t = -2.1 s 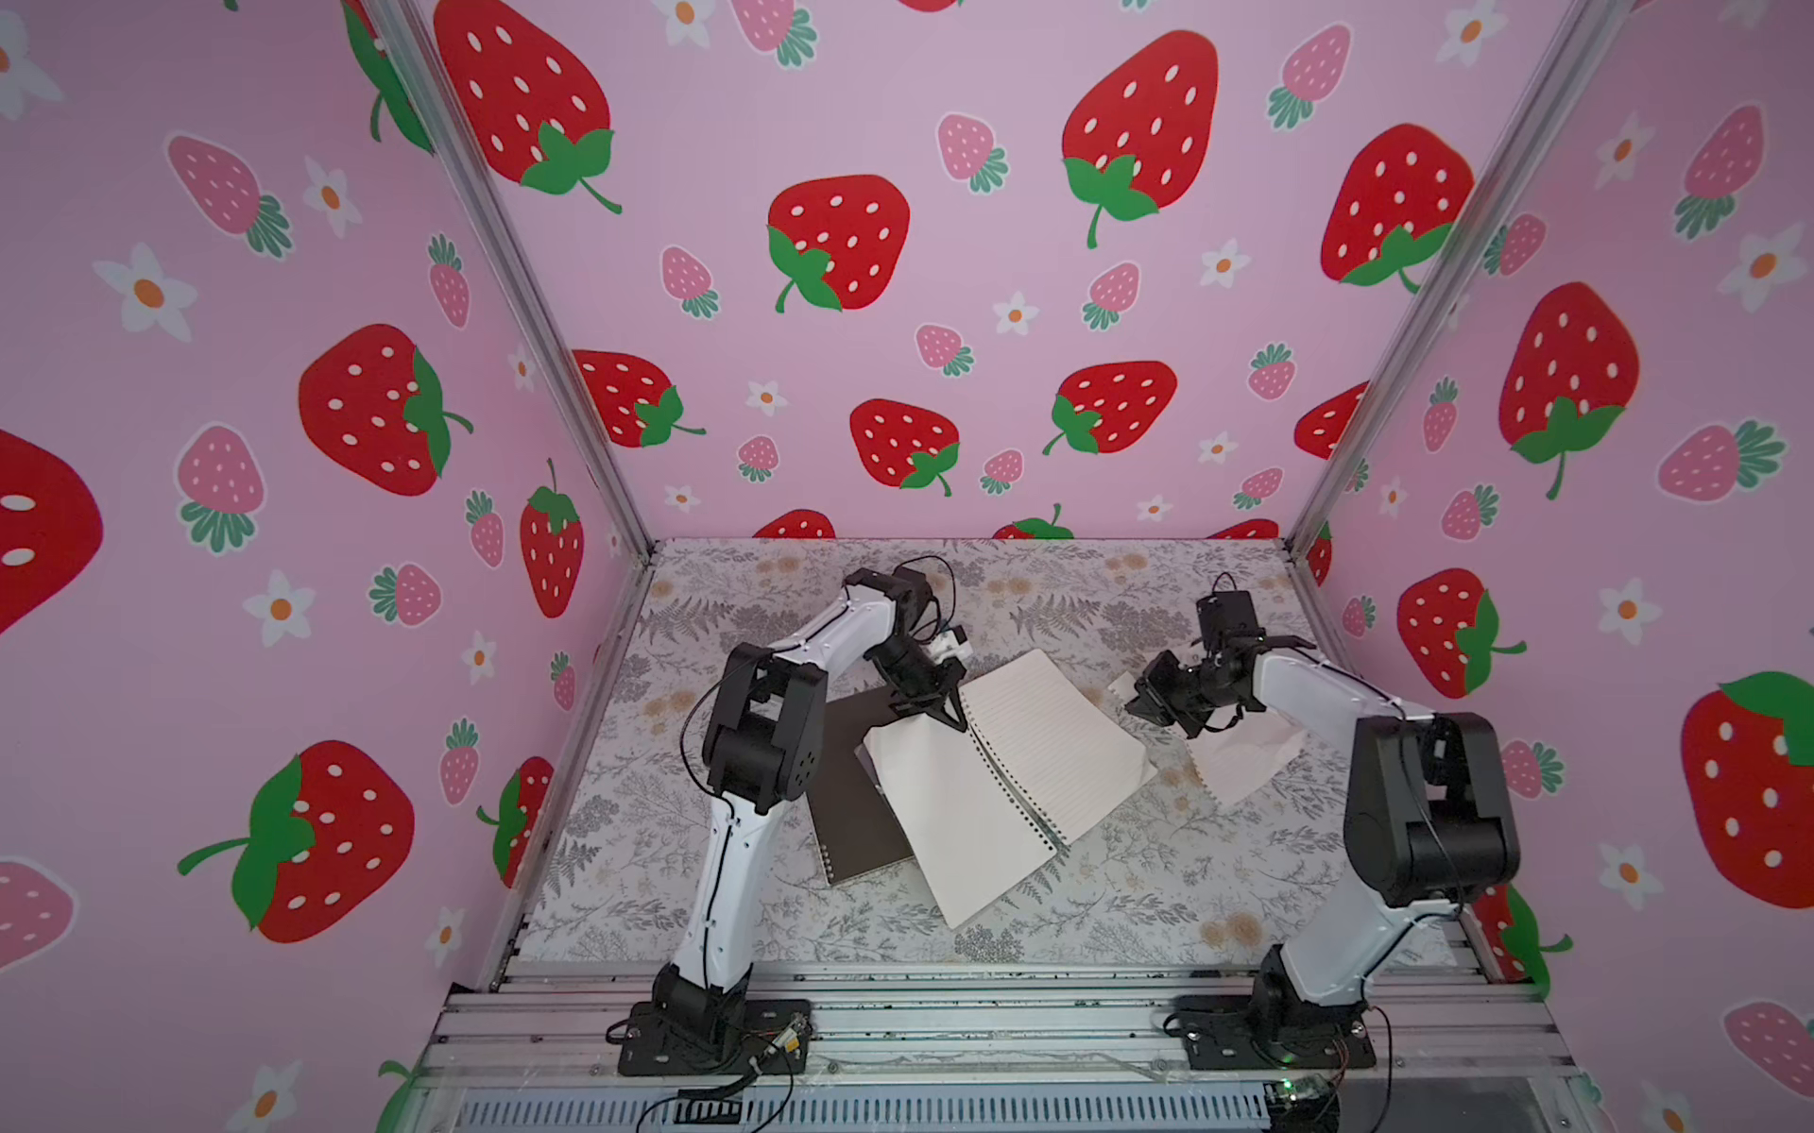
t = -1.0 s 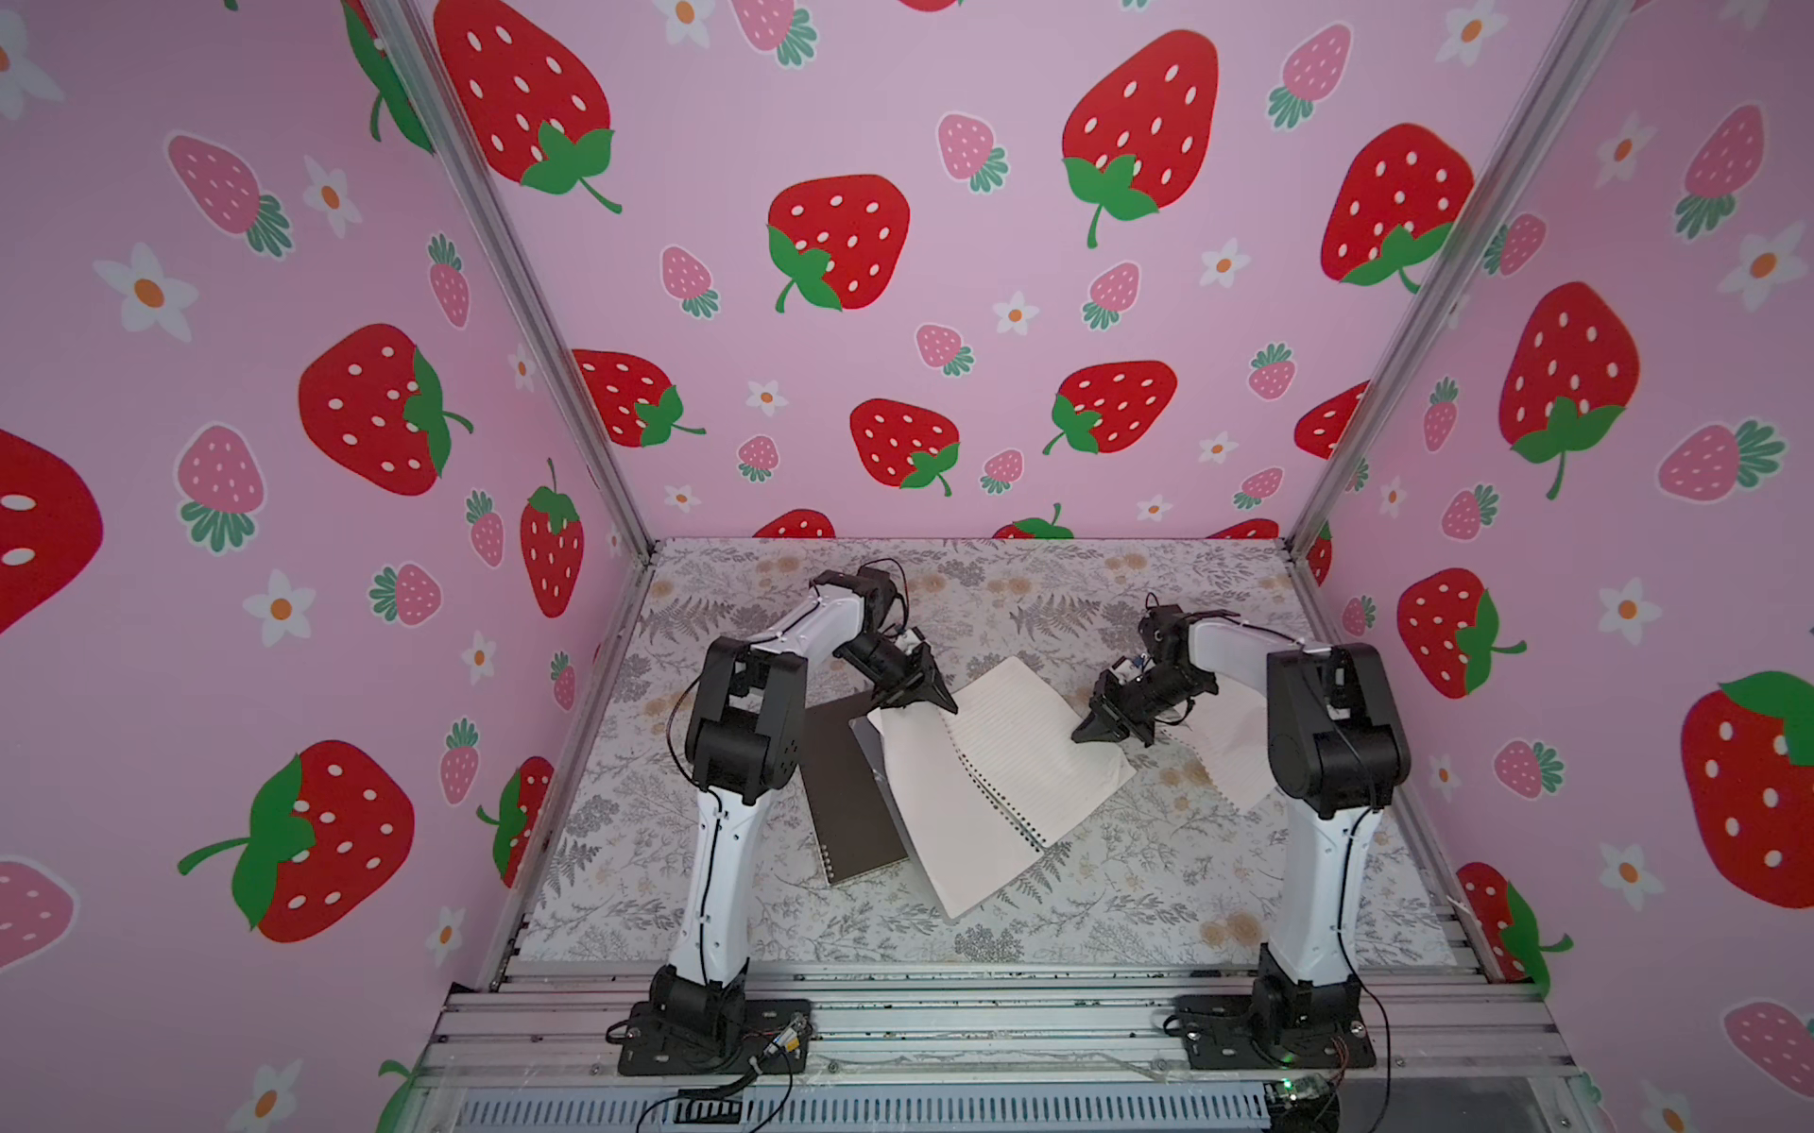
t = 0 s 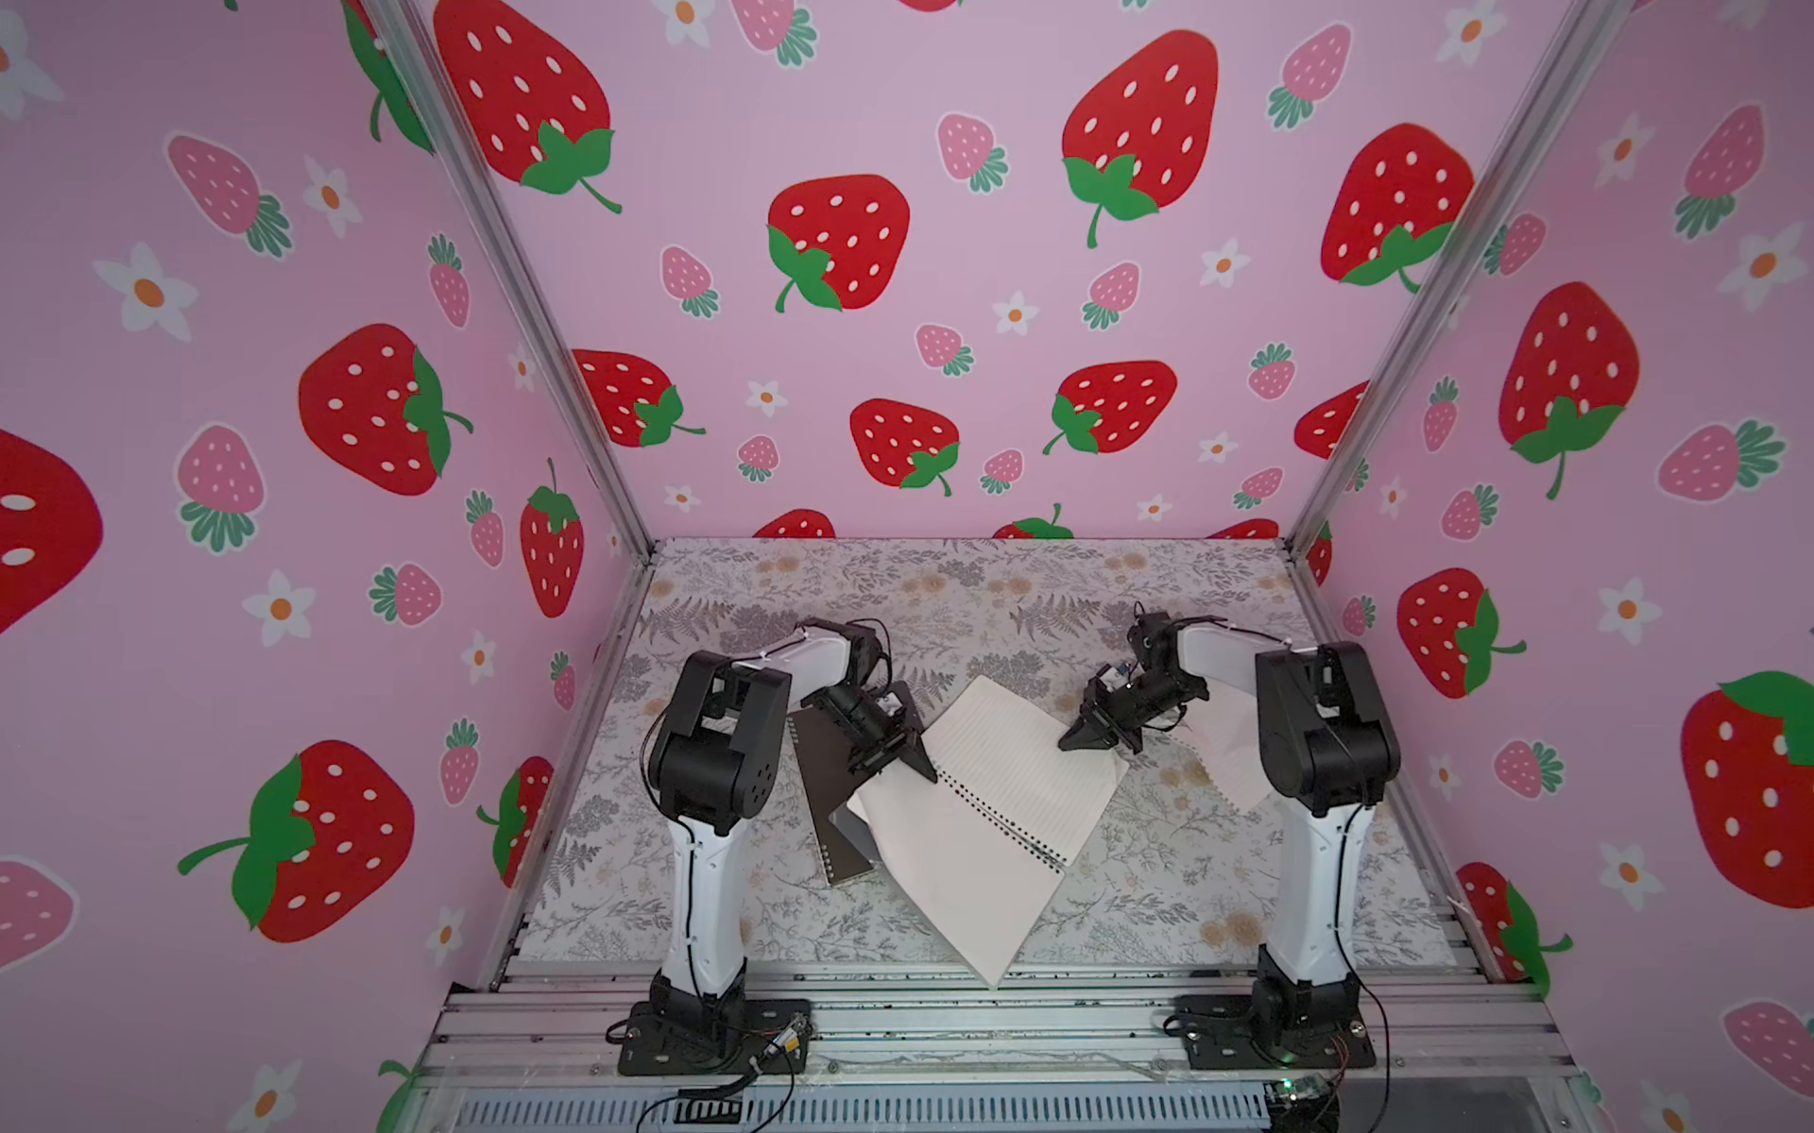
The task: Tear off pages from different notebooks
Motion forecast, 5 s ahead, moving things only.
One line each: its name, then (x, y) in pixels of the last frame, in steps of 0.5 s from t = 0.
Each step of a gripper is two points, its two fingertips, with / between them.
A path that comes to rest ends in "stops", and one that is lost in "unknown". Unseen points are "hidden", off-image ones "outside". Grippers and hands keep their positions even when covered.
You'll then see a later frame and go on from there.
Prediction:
cream spiral notebook: (989, 819) (1001, 802) (1018, 767) (1020, 745) (1020, 725) (1023, 709) (1022, 698) stops
robot's left gripper: (920, 793)/(937, 781) (935, 768)/(936, 768) (948, 738)/(949, 737) (955, 721)/(956, 721) (960, 712)/(961, 712) (945, 722)/(969, 691) (896, 714)/(937, 690) (860, 712)/(903, 688) (858, 692)/(900, 667) (964, 662)/(967, 660) (995, 670)/(995, 670)
robot's right gripper: (1075, 764)/(1075, 764) (1070, 763)/(1080, 766) (971, 737)/(1016, 699) (961, 792)/(994, 735) (966, 798)/(993, 746) (1003, 751)/(1003, 750) (993, 696)/(993, 695) (1011, 653)/(1012, 653) (1023, 667)/(1055, 669) (1101, 605)/(1102, 605) (1086, 678)/(1087, 678)

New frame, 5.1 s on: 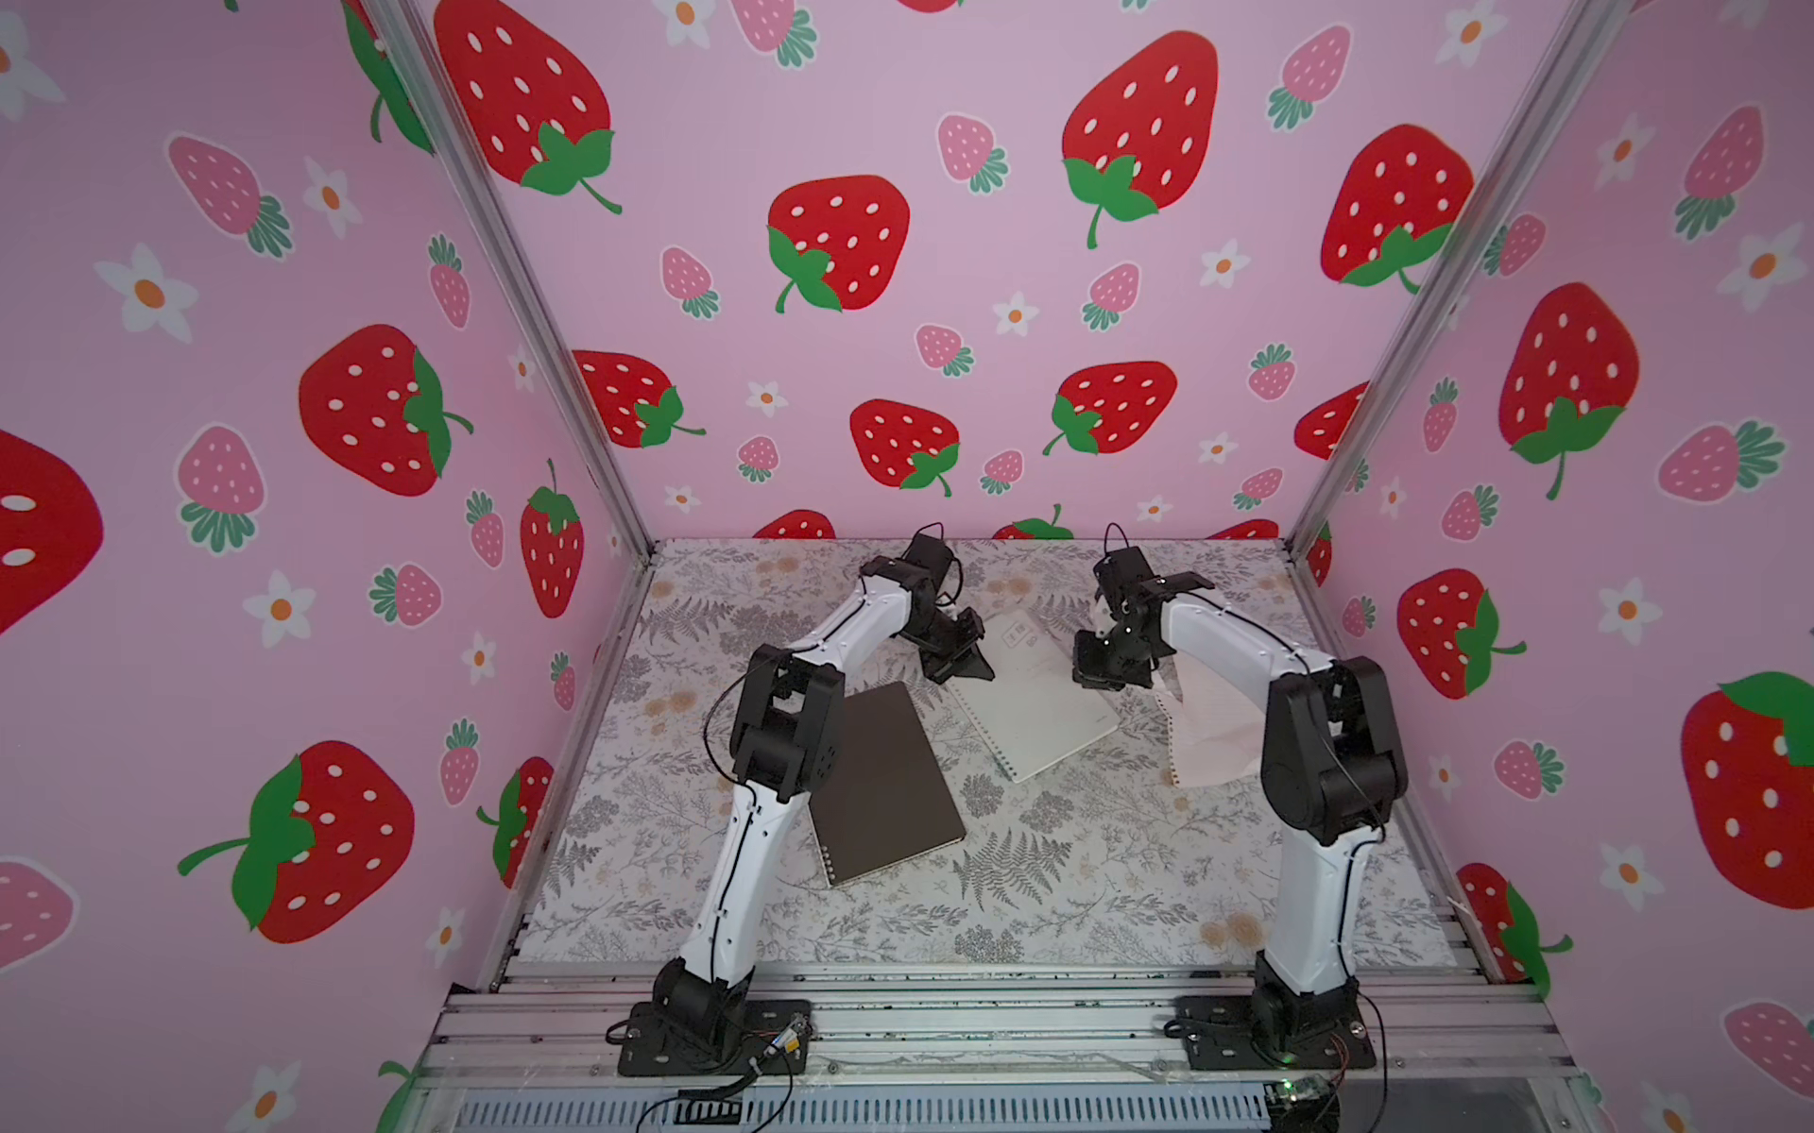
cream spiral notebook: (1023, 694) (1023, 694) (1023, 694) (1023, 694) (1023, 687) (1050, 617) (1057, 600) stops
dark brown spiral notebook: (876, 782) (876, 782) (876, 782) (876, 782) (876, 782) (876, 782) (876, 782) (876, 782) (880, 779) (906, 757) (939, 724)
robot's left gripper: (994, 675)/(994, 675) (982, 689)/(982, 689) (961, 647)/(961, 646) (906, 629)/(906, 628) (911, 635)/(912, 634) (909, 636)/(909, 636) (874, 687)/(874, 687) (799, 780)/(831, 771) (806, 856)/(842, 845) (863, 818)/(877, 813) (897, 782)/(908, 781)
robot's right gripper: (1085, 687)/(1086, 687) (1087, 730)/(1088, 730) (1067, 722)/(1068, 722) (993, 754)/(1004, 749) (1012, 774)/(1039, 754) (1039, 698)/(1062, 686) (1003, 682)/(1028, 672) (948, 723)/(972, 715) (949, 726)/(973, 717) (958, 720)/(984, 714) (978, 710)/(1011, 711)

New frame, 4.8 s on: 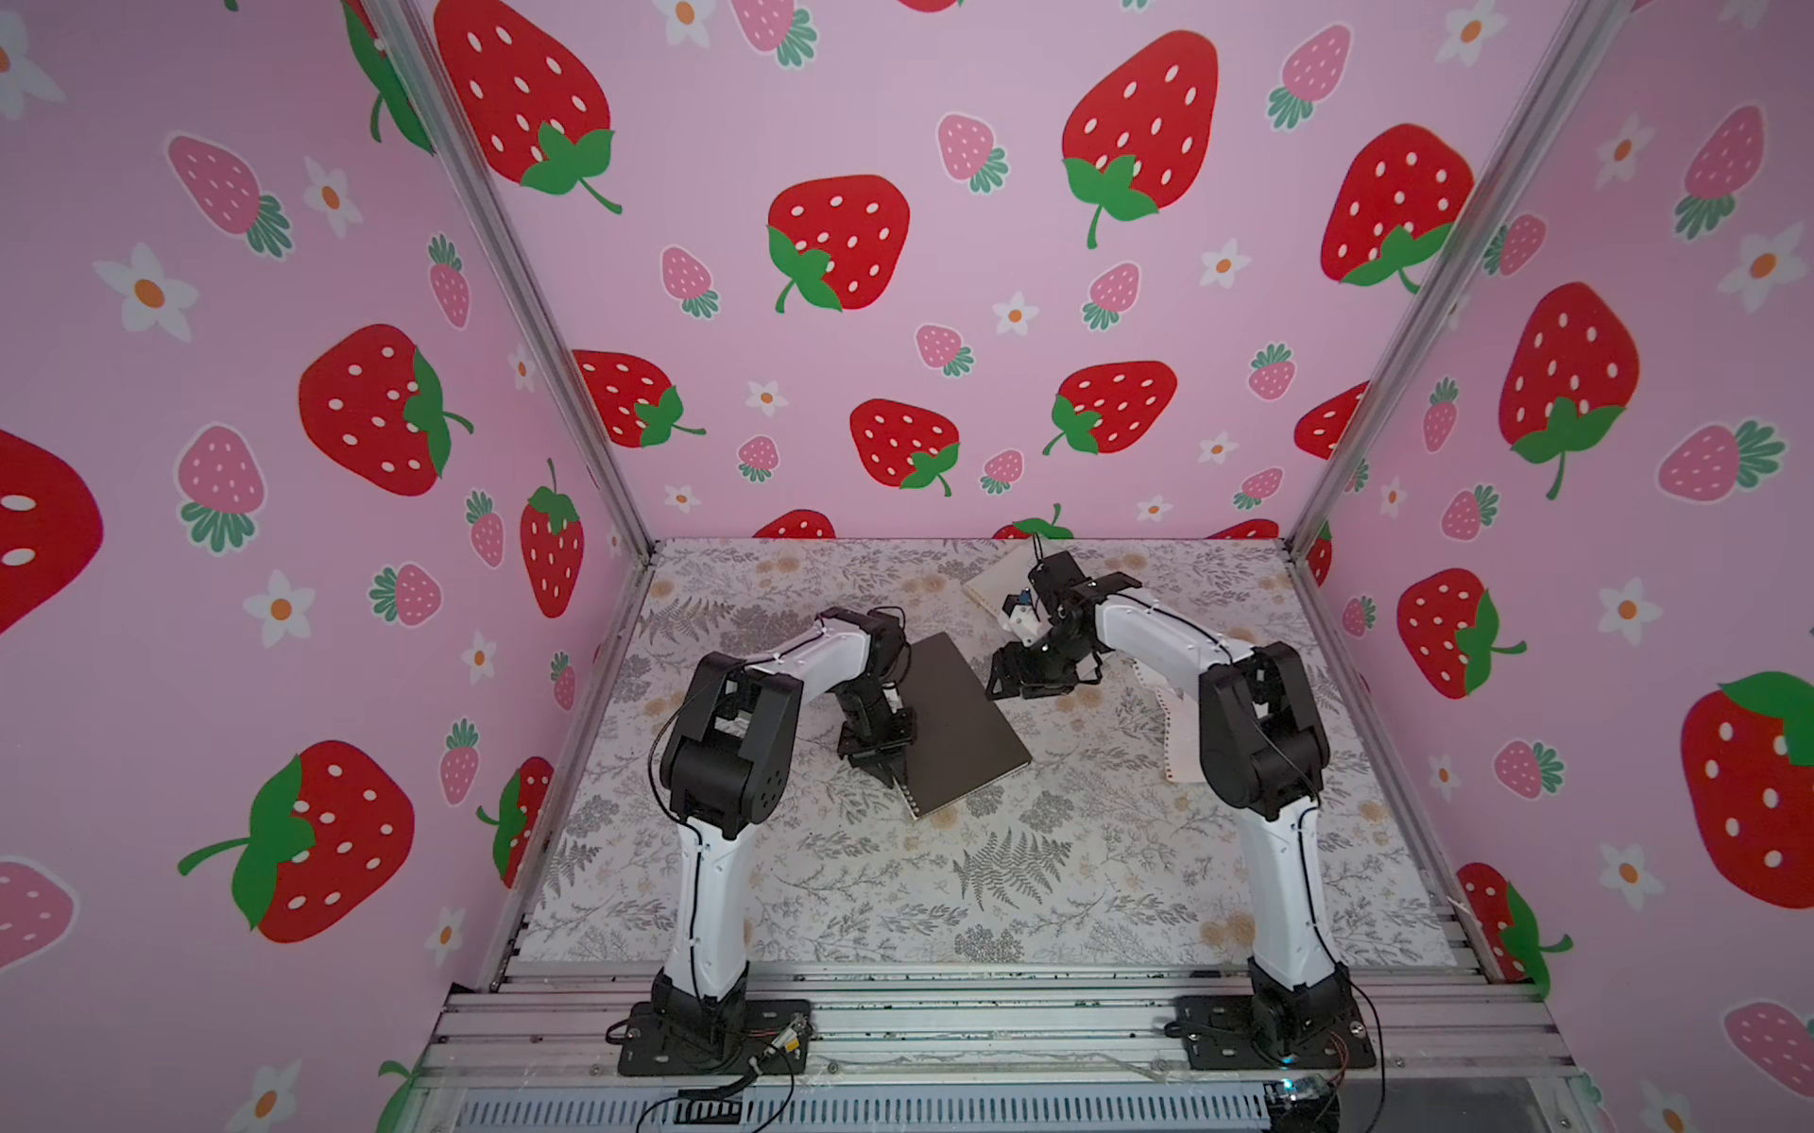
dark brown spiral notebook: (938, 725) (940, 723) (941, 719) (944, 706) (947, 700) (947, 700) (947, 701) (953, 706) (968, 714) (972, 740) (967, 766)
robot's left gripper: (894, 785)/(905, 783) (898, 782)/(909, 780) (897, 782)/(911, 780) (903, 772)/(917, 770) (898, 684)/(929, 666) (919, 619)/(948, 591) (913, 623)/(944, 601) (932, 633)/(933, 633) (928, 628)/(929, 628) (885, 659)/(886, 659) (823, 747)/(855, 734)
robot's right gripper: (983, 698)/(1017, 698) (973, 724)/(1005, 724) (968, 709)/(999, 707) (968, 725)/(969, 725) (980, 727)/(980, 727) (987, 726)/(988, 725) (987, 722)/(988, 721) (986, 721)/(987, 721) (994, 661)/(1023, 645) (1016, 674)/(1042, 673) (1021, 714)/(1060, 712)

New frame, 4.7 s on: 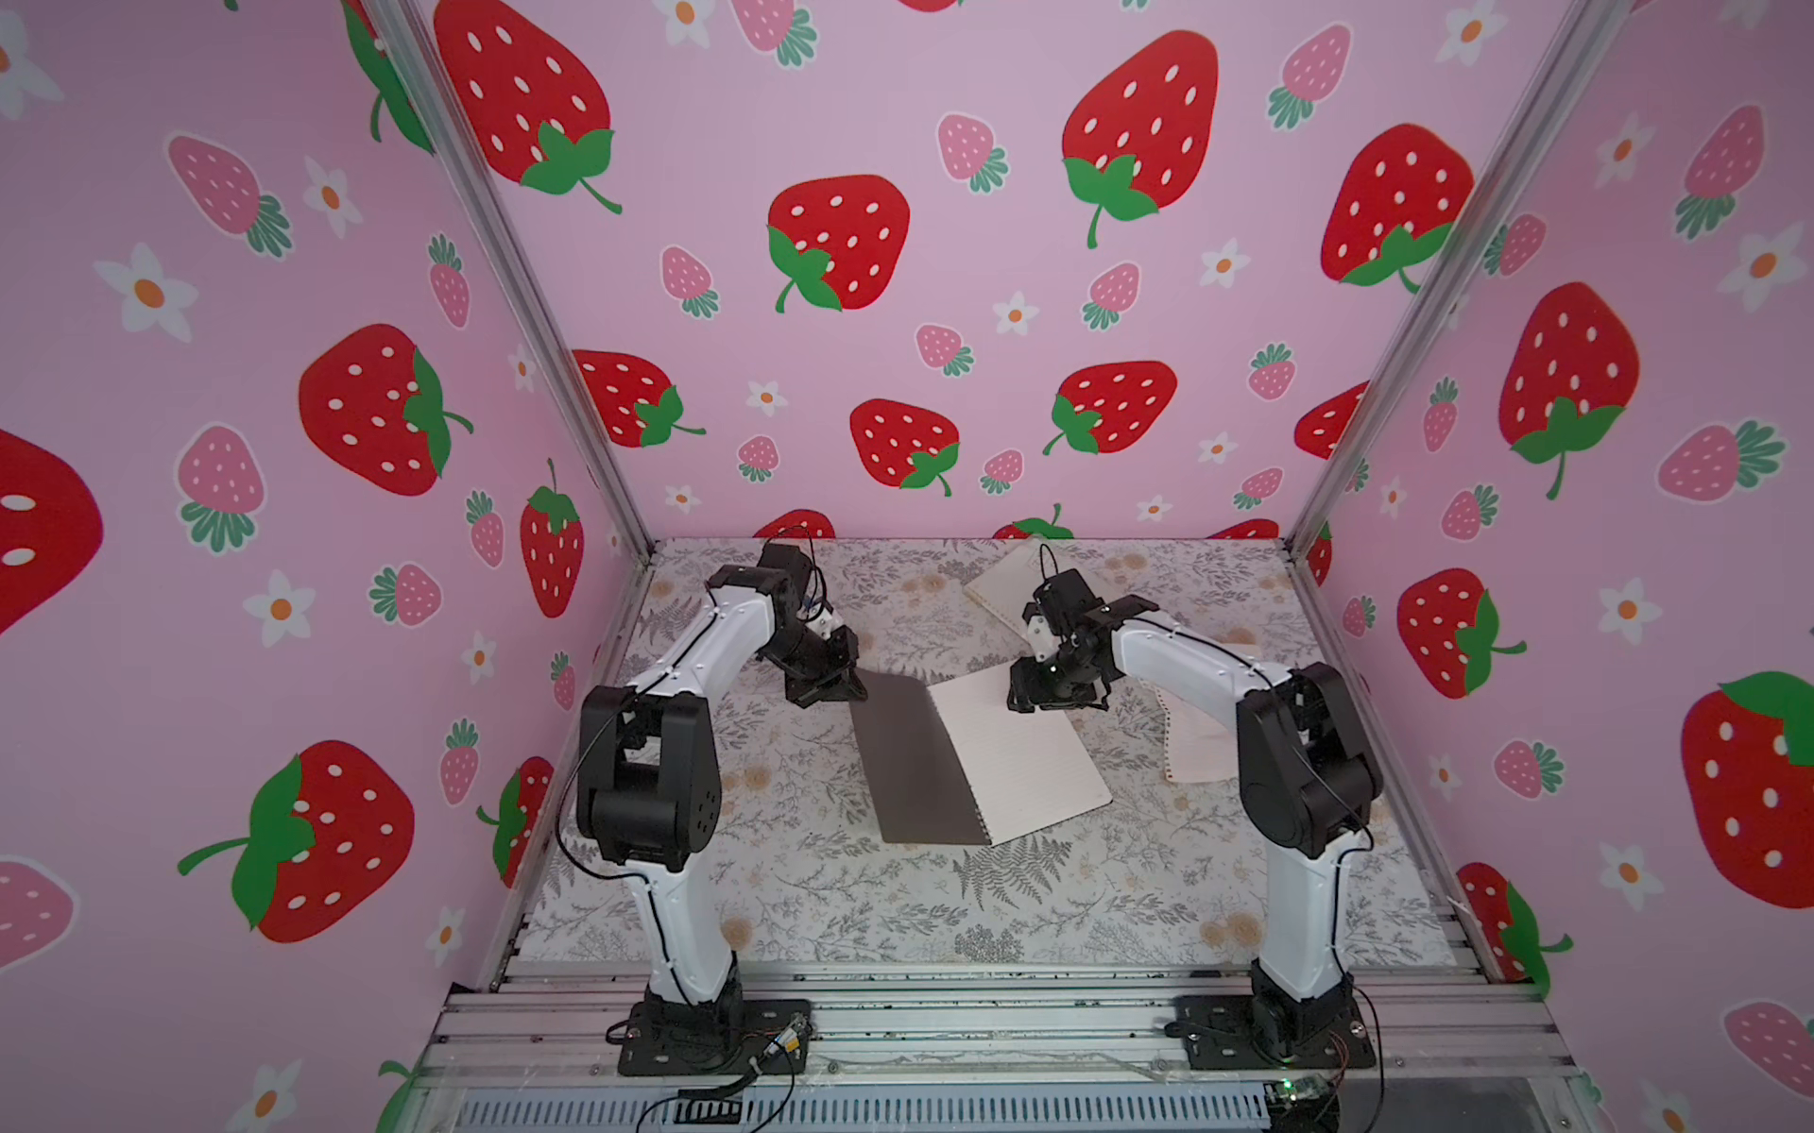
dark brown spiral notebook: (972, 753) (964, 774) (961, 782) (961, 782) (956, 782) (955, 782) (955, 782) (954, 783) (952, 783) stops
robot's left gripper: (866, 697)/(866, 696) (804, 745)/(847, 730) (843, 668)/(886, 657) (923, 713)/(947, 708) (922, 714)/(946, 709) (921, 719)/(945, 714) (918, 723)/(943, 718) (917, 725)/(941, 720) (917, 726)/(941, 721) (917, 726)/(941, 721) (919, 715)/(950, 704)
robot's right gripper: (1015, 706)/(1047, 704) (1022, 724)/(1062, 722) (1036, 712)/(1081, 710) (1044, 727)/(1094, 728) (1022, 734)/(1069, 734) (1018, 726)/(1066, 725) (1008, 700)/(1055, 698) (998, 699)/(1043, 699) (994, 694)/(1038, 695) (990, 698)/(1025, 697) (1002, 703)/(1004, 703)

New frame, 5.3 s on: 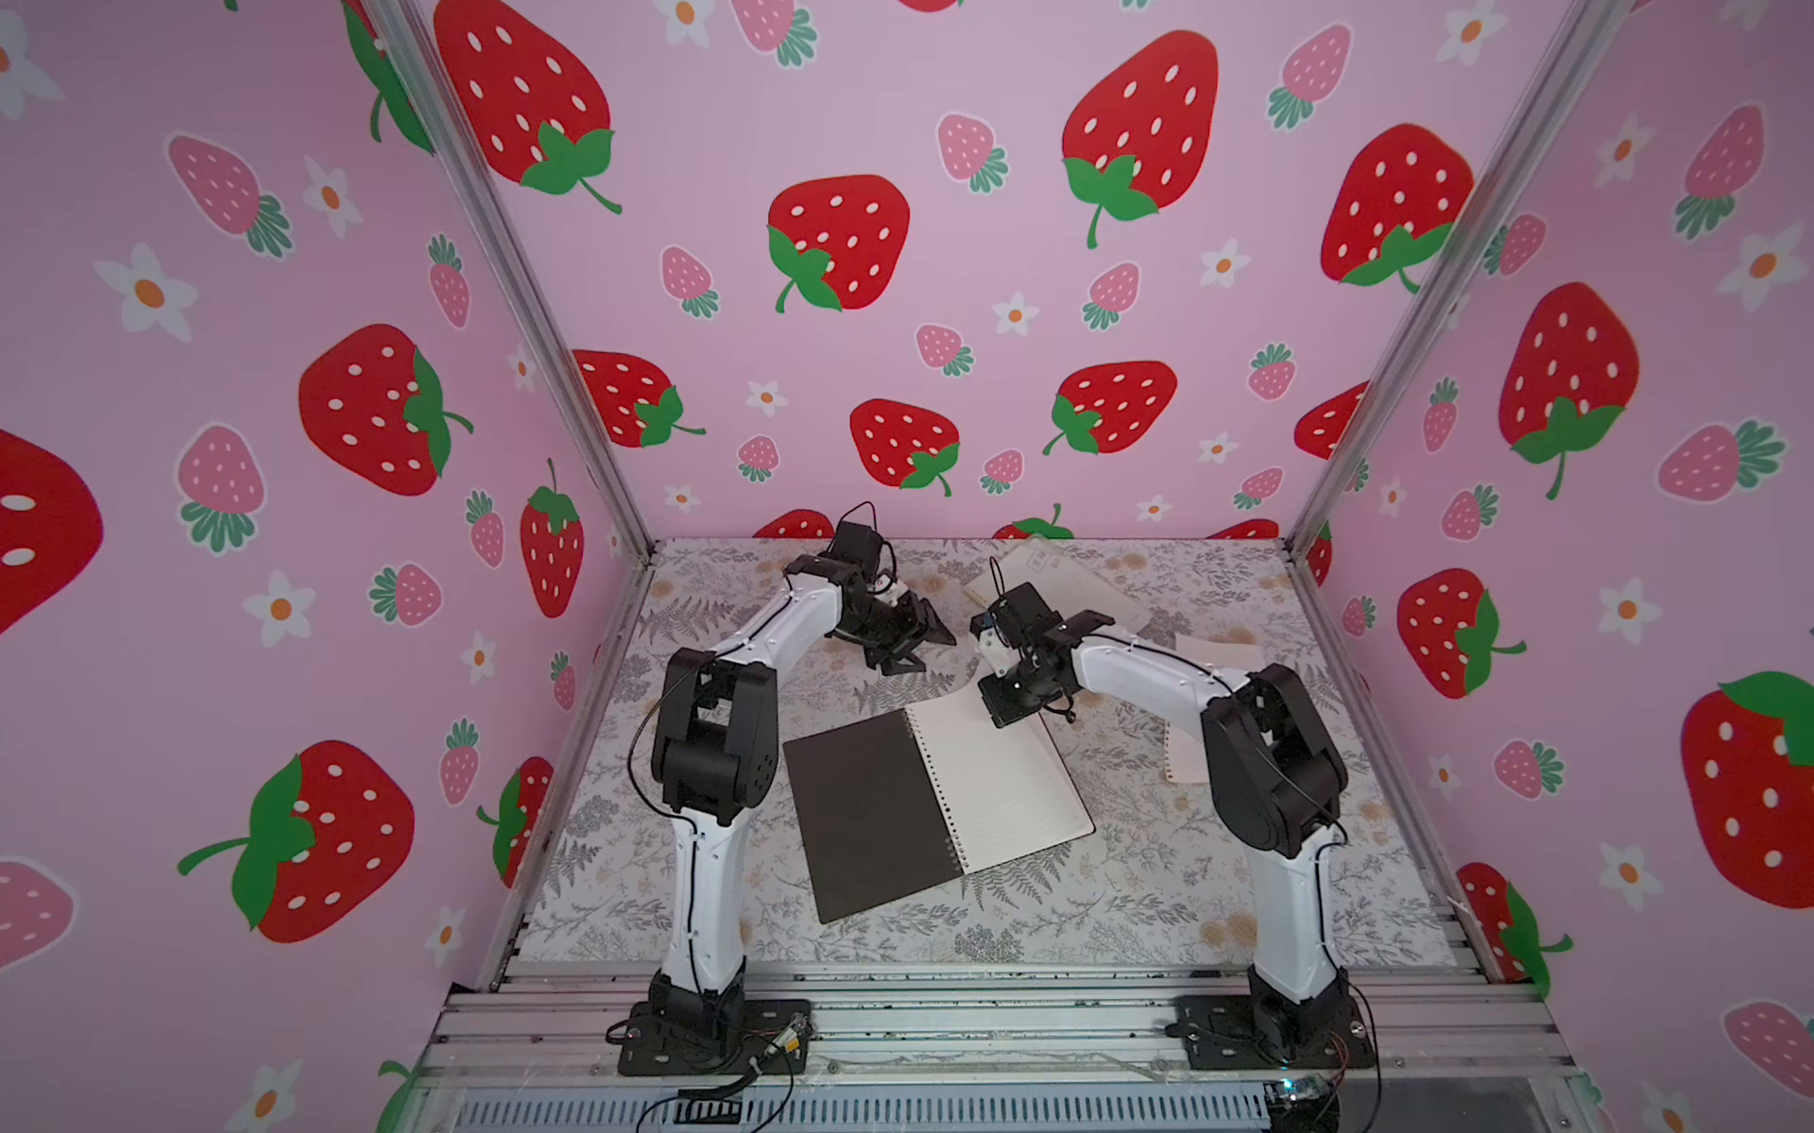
dark brown spiral notebook: (938, 799) (944, 793) (947, 793) (949, 771) (949, 762) stops
robot's left gripper: (928, 667)/(956, 643) (946, 672)/(972, 642) (964, 686)/(988, 656) (985, 673)/(986, 672) (986, 675)/(986, 674) (983, 676)/(984, 675) (982, 677)/(983, 676) (981, 678)/(982, 677) (979, 677)/(979, 677) (976, 676)/(977, 675) (972, 675)/(984, 661)
robot's right gripper: (990, 712)/(991, 711) (994, 698)/(995, 697) (987, 699)/(989, 698) (973, 699)/(1005, 674) (976, 680)/(1021, 649) (1004, 759)/(1038, 735) (1003, 778)/(1035, 754) (999, 779)/(1031, 756) (1001, 777)/(1033, 752) (1011, 755)/(1042, 731) (1040, 720)/(1041, 719)

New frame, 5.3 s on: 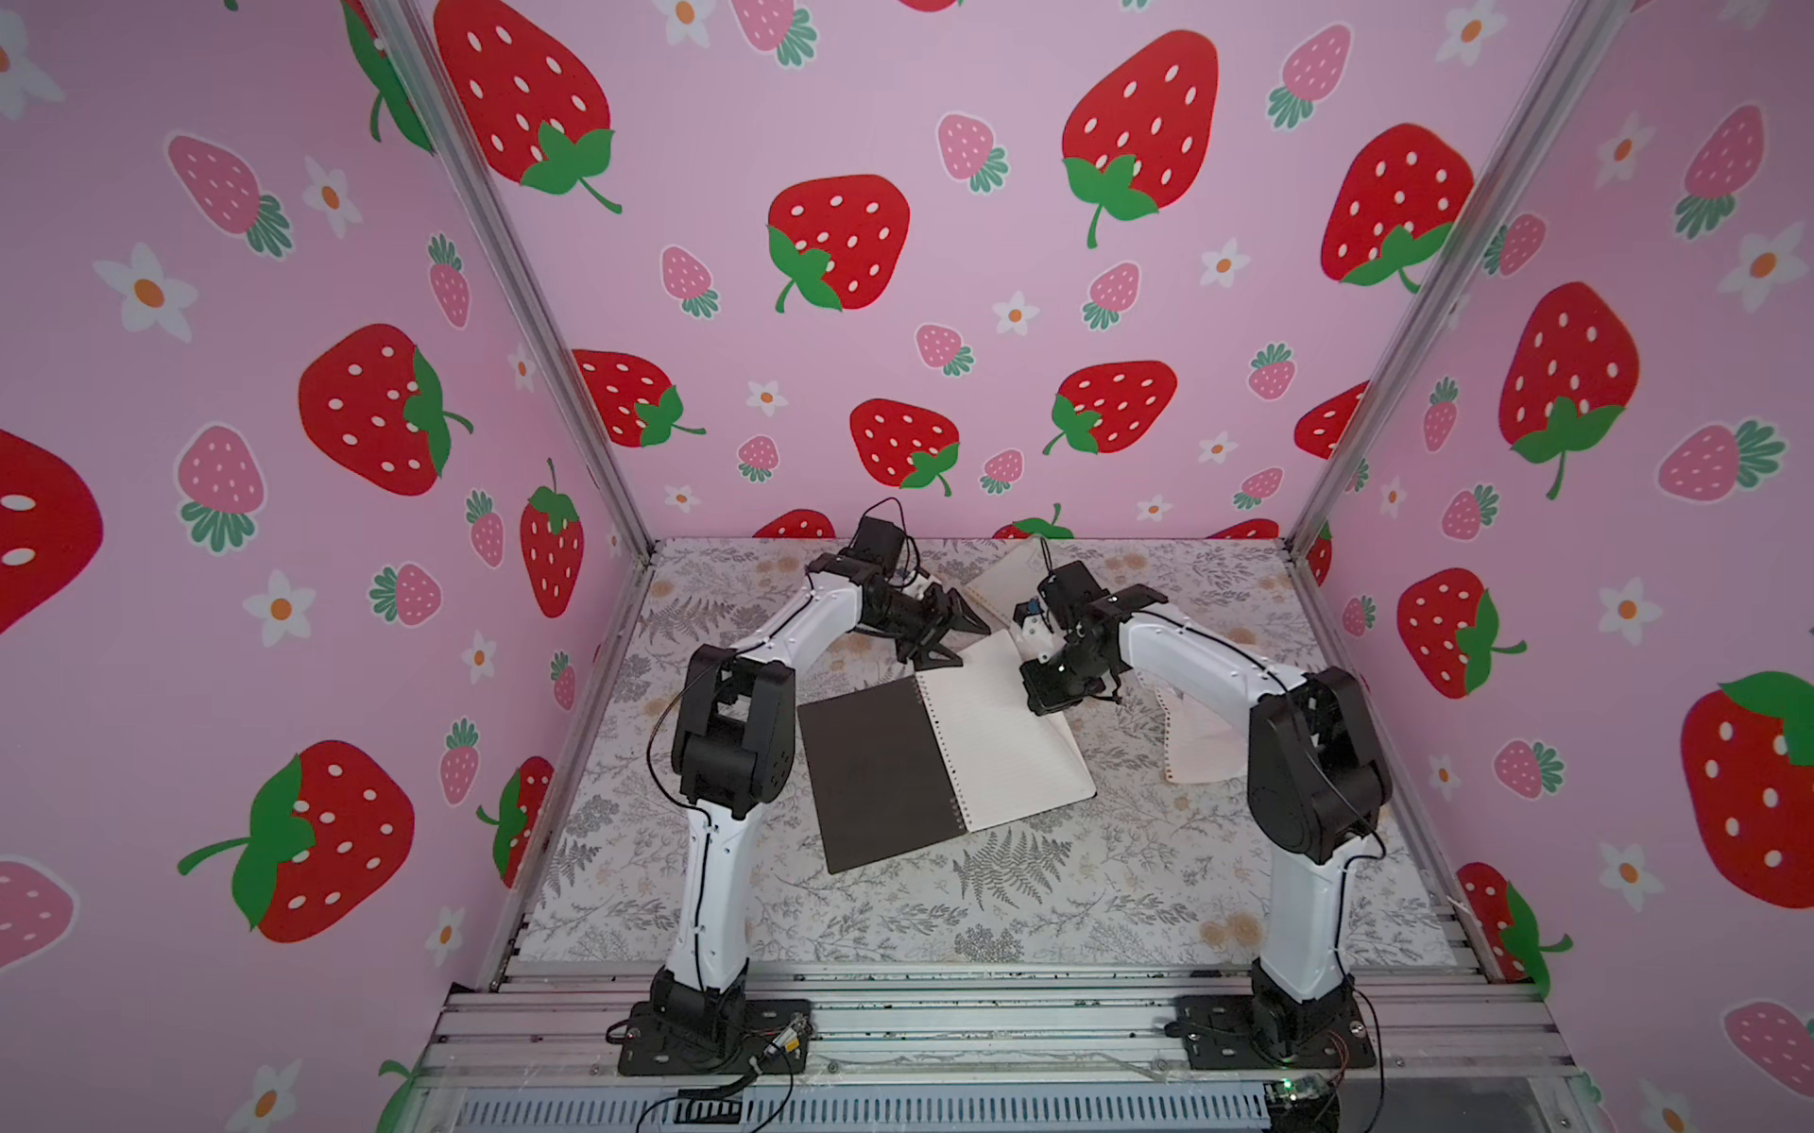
dark brown spiral notebook: (944, 753) (932, 734) (921, 715) (918, 711) (918, 711) (918, 711) (918, 711) (918, 711) (919, 714) (921, 718) (927, 762)
robot's left gripper: (963, 660)/(989, 631) (972, 647)/(1000, 616) (979, 655)/(1008, 625) (985, 660)/(1018, 634) (984, 668)/(998, 659) (992, 662)/(993, 662) (990, 658)/(990, 657) (991, 650)/(992, 650) (954, 656)/(996, 623) (907, 614)/(945, 573) (892, 626)/(922, 585)
robot's right gripper: (1032, 707)/(1033, 707) (1010, 687)/(1011, 687) (1004, 691)/(1005, 691) (1002, 690)/(1003, 690) (1003, 690)/(1003, 690) (992, 689)/(1014, 689) (1007, 661)/(1041, 654) (979, 691)/(1016, 672) (984, 657)/(985, 657) (962, 668)/(963, 667) (956, 731)/(956, 730)

